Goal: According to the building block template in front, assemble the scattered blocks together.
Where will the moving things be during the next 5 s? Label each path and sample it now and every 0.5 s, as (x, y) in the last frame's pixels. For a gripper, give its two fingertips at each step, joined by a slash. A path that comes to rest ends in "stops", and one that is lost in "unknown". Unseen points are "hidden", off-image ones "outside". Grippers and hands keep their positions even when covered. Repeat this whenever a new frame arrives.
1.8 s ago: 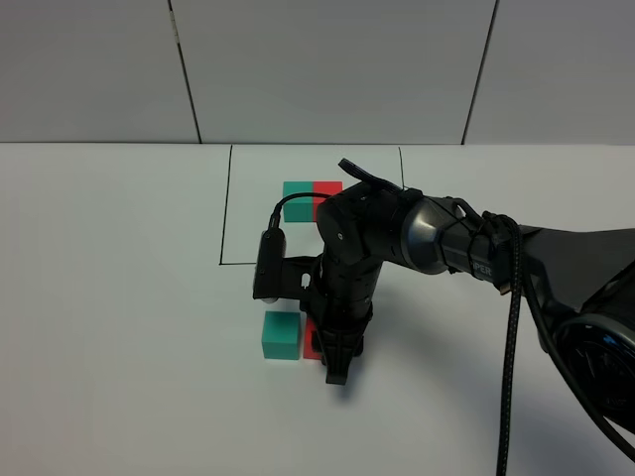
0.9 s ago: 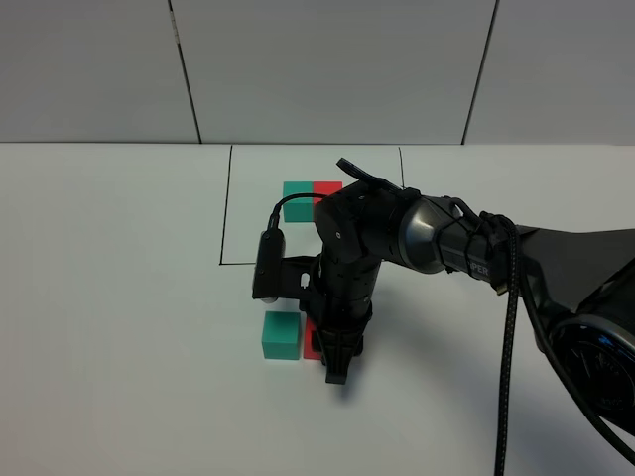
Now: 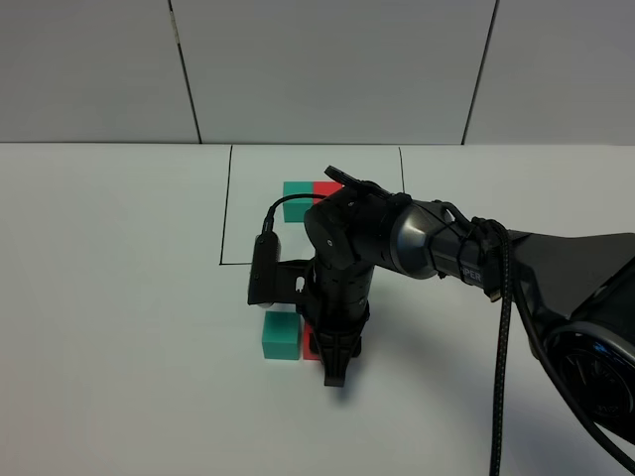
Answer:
black gripper: (326, 356)/(325, 325) (326, 356)/(325, 325) (325, 357)/(324, 326) (325, 357)/(324, 326) (325, 361)/(324, 320) (324, 364)/(323, 313) (325, 365)/(324, 314) (335, 374)/(334, 323) (344, 373)/(342, 322) (350, 355)/(349, 305) (384, 296)/(392, 251)

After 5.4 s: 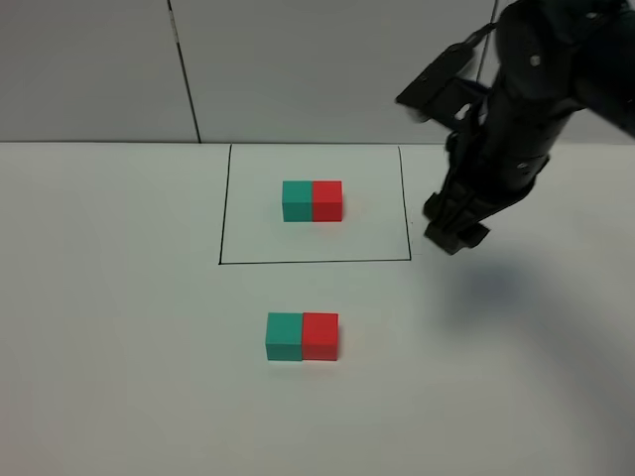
black gripper: (437, 220)/(457, 182) (609, 161)/(631, 132) outside outside outside outside outside outside outside outside outside

